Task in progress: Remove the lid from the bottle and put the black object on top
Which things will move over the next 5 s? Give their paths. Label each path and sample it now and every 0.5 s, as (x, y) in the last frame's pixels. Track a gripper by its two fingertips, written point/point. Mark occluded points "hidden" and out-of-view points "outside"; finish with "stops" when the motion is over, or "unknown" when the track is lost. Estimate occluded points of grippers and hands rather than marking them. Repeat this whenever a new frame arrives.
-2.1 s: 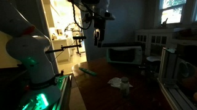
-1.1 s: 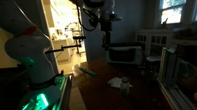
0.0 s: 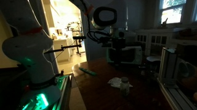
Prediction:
gray bottle lid: (125, 79) (125, 79) (125, 79) (125, 79) (125, 79) (125, 79) (125, 79) (125, 79) (125, 78) (125, 77) (130, 83)
black robot gripper: (116, 65)/(117, 69) (118, 68)/(119, 72) (121, 74)/(122, 78) (122, 76)/(123, 81) (123, 78)/(124, 83) (123, 80)/(124, 85) (124, 81)/(125, 84) (124, 81)/(125, 84) (124, 80)/(125, 82) (124, 78)/(125, 81) (129, 84)/(131, 88)

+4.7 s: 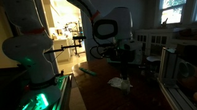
gray bottle lid: (125, 75) (133, 87) (142, 100) hidden hidden hidden hidden hidden hidden hidden hidden
black robot gripper: (124, 77)/(125, 80) (132, 88)/(134, 92) (140, 100)/(143, 104) outside outside outside (145, 96)/(150, 103) (145, 96)/(150, 104) (145, 97)/(150, 104) (148, 99)/(154, 107) (151, 102)/(154, 106)

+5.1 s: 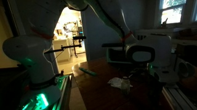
small black object: (154, 103) (151, 97) (144, 85) (128, 69) (122, 67) (120, 69) (122, 72) (125, 75) (126, 76) stops
black robot gripper: (152, 103)/(154, 105) (150, 97)/(152, 100) (143, 85)/(145, 88) (128, 69)/(128, 71) (121, 67)/(122, 69) (120, 69)/(120, 71) (122, 72)/(122, 74) (125, 75)/(126, 77) (125, 76)/(126, 79) (125, 74)/(126, 77) (124, 64)/(125, 67)

